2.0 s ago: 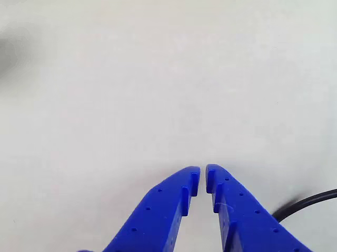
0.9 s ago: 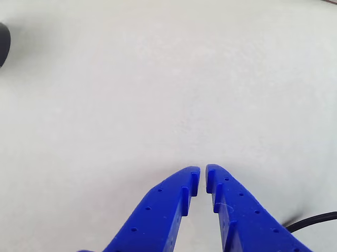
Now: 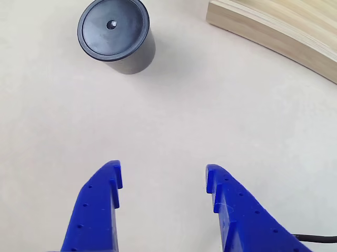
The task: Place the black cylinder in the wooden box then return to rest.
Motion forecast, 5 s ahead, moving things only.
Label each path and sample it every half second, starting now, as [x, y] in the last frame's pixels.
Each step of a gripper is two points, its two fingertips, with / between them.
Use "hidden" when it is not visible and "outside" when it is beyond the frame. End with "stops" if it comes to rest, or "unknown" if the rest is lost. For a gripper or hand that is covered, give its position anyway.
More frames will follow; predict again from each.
black cylinder: [118, 36] [118, 66] [120, 113] [131, 118] [128, 134] [135, 154] [147, 166] [156, 174] [159, 177] [163, 180] [164, 182]
blue gripper: [116, 162]/[210, 166] [85, 163]/[210, 166] [81, 164]/[210, 166] [81, 164]/[210, 166] [81, 164]/[210, 166] [81, 164]/[210, 166] [81, 164]/[210, 166] [85, 164]/[210, 166] [97, 163]/[211, 166] [109, 162]/[211, 166] [113, 162]/[212, 166]

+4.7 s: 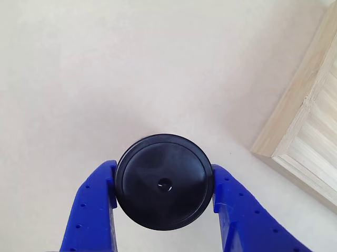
black cylinder: [164, 182] [164, 182] [164, 182] [164, 182] [164, 182] [164, 182] [164, 182] [160, 178] [157, 174] [155, 157] [153, 130]
blue gripper: [113, 162]/[212, 166] [113, 162]/[212, 166] [113, 162]/[212, 166] [113, 162]/[212, 166] [113, 162]/[212, 166] [113, 162]/[212, 166] [113, 162]/[212, 166] [110, 162]/[210, 166] [99, 163]/[210, 166] [102, 162]/[210, 166] [116, 162]/[210, 166]

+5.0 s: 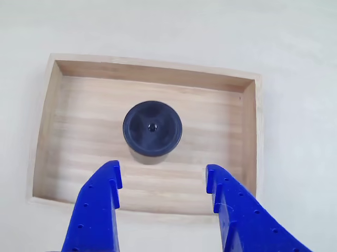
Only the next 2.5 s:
black cylinder: [153, 130] [162, 83] hidden hidden hidden hidden
blue gripper: [116, 162]/[210, 166] [179, 166]/[210, 166] [193, 167]/[210, 166] [196, 168]/[210, 166] stops

